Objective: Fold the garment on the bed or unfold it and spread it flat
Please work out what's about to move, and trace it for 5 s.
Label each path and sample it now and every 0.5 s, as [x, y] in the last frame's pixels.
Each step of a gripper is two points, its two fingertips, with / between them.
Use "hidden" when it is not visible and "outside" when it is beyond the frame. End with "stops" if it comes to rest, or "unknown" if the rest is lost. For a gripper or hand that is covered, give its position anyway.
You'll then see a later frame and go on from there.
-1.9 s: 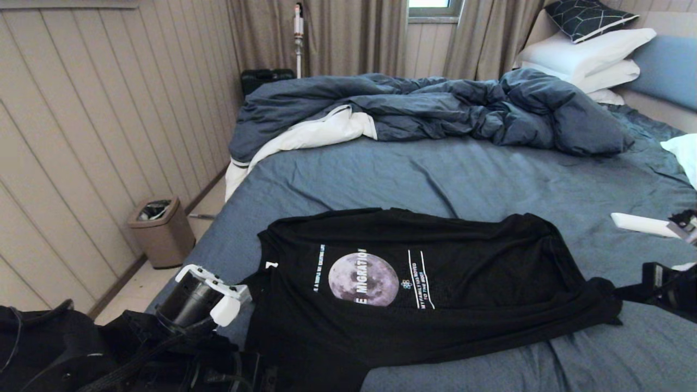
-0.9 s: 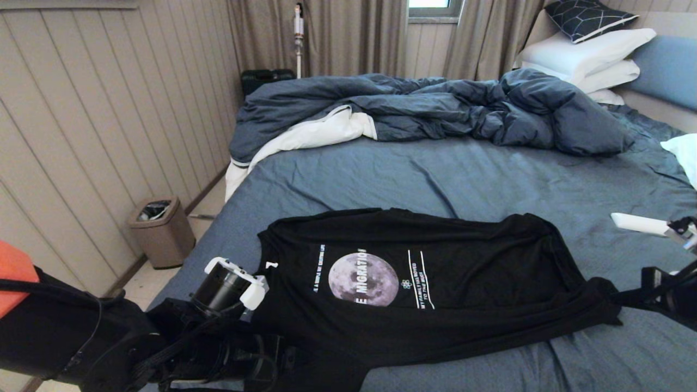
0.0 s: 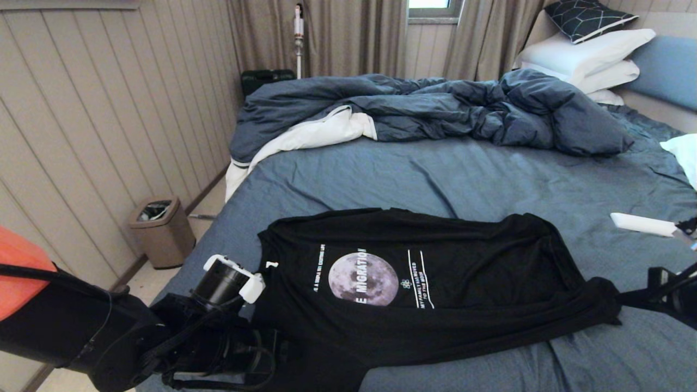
black T-shirt with moon print: [416, 291] [416, 291] [416, 290] [416, 288] [418, 278] [420, 275] [421, 271] stops
robot's left gripper: [252, 356]/[298, 355] [275, 357]/[277, 356] [281, 351]/[282, 351] [301, 281]/[302, 281] [306, 245]/[307, 244] [292, 234]/[293, 234] [291, 241]/[292, 241] [274, 239]/[301, 233] [247, 295]/[291, 287] [253, 321]/[303, 316] [256, 317]/[307, 312]

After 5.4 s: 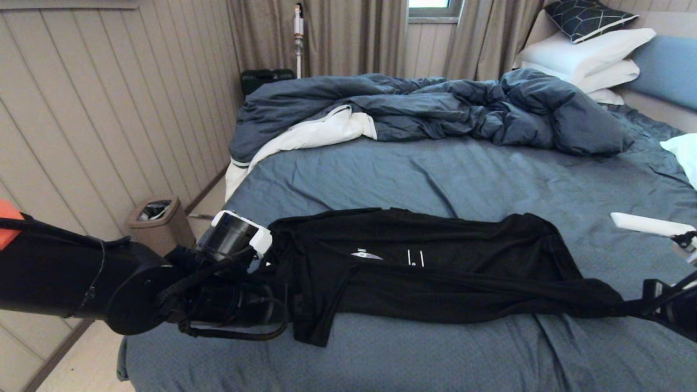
robot's left gripper: [261, 318]/[313, 313] [277, 317]/[303, 314] [294, 298]/[296, 297] [315, 240]/[317, 240] [305, 214]/[306, 213] [296, 214]/[298, 214] [286, 227]/[300, 225] [270, 219]/[304, 212] [238, 273]/[276, 262] [255, 269]/[256, 269] [246, 268]/[247, 268]
robot's right gripper: [616, 310]/[617, 310] [615, 309]/[617, 310] [614, 311]/[616, 312] [613, 313]/[614, 314] [611, 313]/[613, 314] [610, 315]/[612, 316] [610, 315]/[612, 316] [611, 315]/[612, 316] [613, 311]/[614, 312] [613, 310]/[615, 311] [625, 285]/[626, 286]

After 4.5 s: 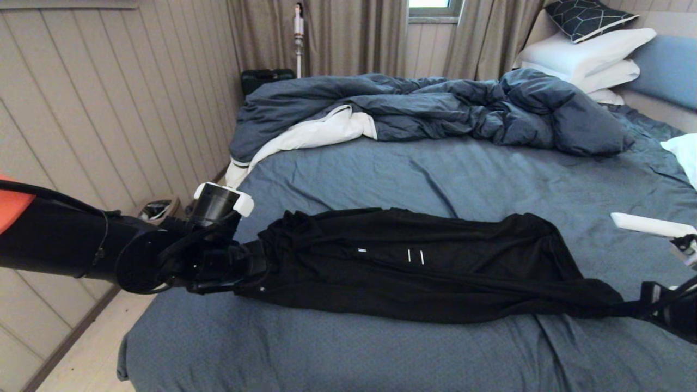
black T-shirt with moon print: [423, 266] [423, 266] [423, 266] [423, 266] [423, 266] [423, 266] [423, 266] [423, 266] [425, 270] [430, 278] [433, 283]
robot's left gripper: [255, 270]/[256, 269] [245, 268]/[247, 268] [237, 278]/[265, 272] [237, 282]/[276, 275] [228, 279]/[272, 271] [236, 289]/[281, 283] [249, 294]/[281, 289] [271, 286]/[273, 286] [265, 292]/[267, 292] [246, 319]/[248, 319] [240, 319]/[242, 319]
robot's right gripper: [613, 310]/[615, 311] [626, 283]/[627, 284] [614, 275]/[645, 285] [587, 282]/[629, 295] [572, 288]/[618, 302] [564, 288]/[611, 302] [572, 293]/[597, 300] [585, 298]/[587, 299] [598, 305]/[601, 306] [624, 324]/[627, 325] [636, 323]/[639, 324]

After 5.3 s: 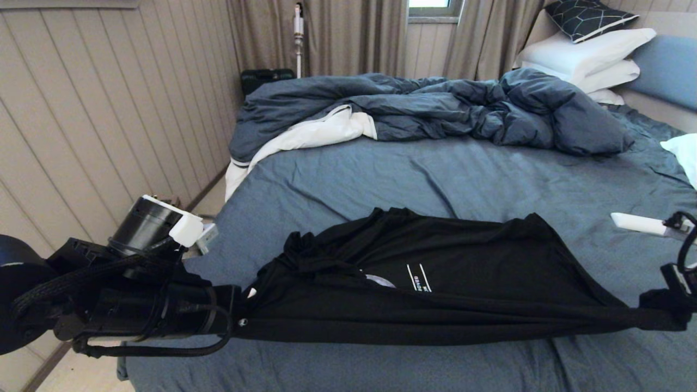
black T-shirt with moon print: [435, 283] [435, 289] [433, 296] [430, 301] stops
robot's left gripper: [239, 319]/[241, 318] [233, 331]/[236, 331] [245, 323]/[248, 323] [223, 325]/[257, 322] [207, 318]/[255, 312] [209, 313]/[262, 306] [221, 303]/[253, 298] [238, 301]/[239, 300] stops
robot's right gripper: [647, 314]/[650, 315] [649, 320]/[652, 321] [636, 321]/[641, 323] [617, 315]/[652, 328] [623, 313]/[673, 331] [623, 329]/[679, 351] [635, 338]/[696, 363] [629, 343]/[690, 367] [639, 349]/[667, 360] [650, 347]/[652, 348] [655, 289]/[656, 290]

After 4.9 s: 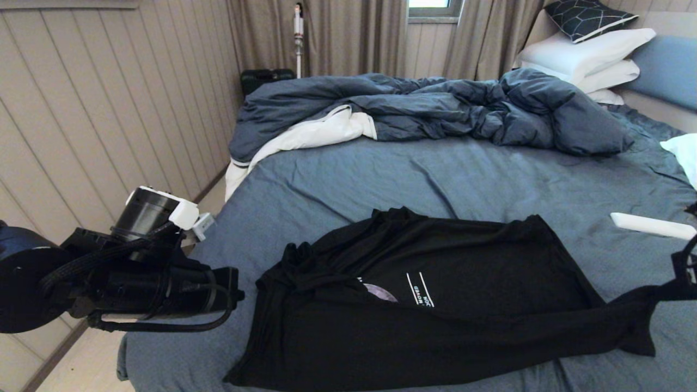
robot's left gripper: [240, 302]/[241, 301] [242, 296]/[243, 295] [242, 279]/[243, 279] [246, 254]/[247, 254] [248, 238]/[249, 238] [280, 233]/[281, 233] [296, 251]/[297, 251] [304, 255]/[305, 255] [292, 252]/[315, 248] [283, 256]/[321, 253] [289, 259]/[317, 257]
robot's right gripper: [655, 298]/[657, 298] [623, 268]/[625, 268] [595, 272]/[615, 280] [597, 254]/[638, 271] [582, 234]/[629, 252] [568, 232]/[611, 247] [582, 238]/[584, 238] [576, 240]/[578, 240] stops

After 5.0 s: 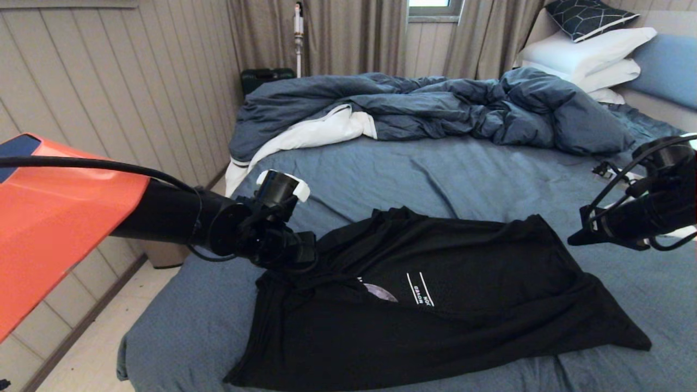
robot's left gripper: [289, 259]/[317, 257] [299, 245]/[301, 245] [288, 227]/[289, 226] [283, 214]/[285, 214] [289, 237]/[290, 237] [283, 260]/[285, 260] [296, 296]/[298, 296] [295, 331]/[300, 331] [279, 314]/[322, 314] [268, 245]/[298, 242] [298, 240]/[299, 240]

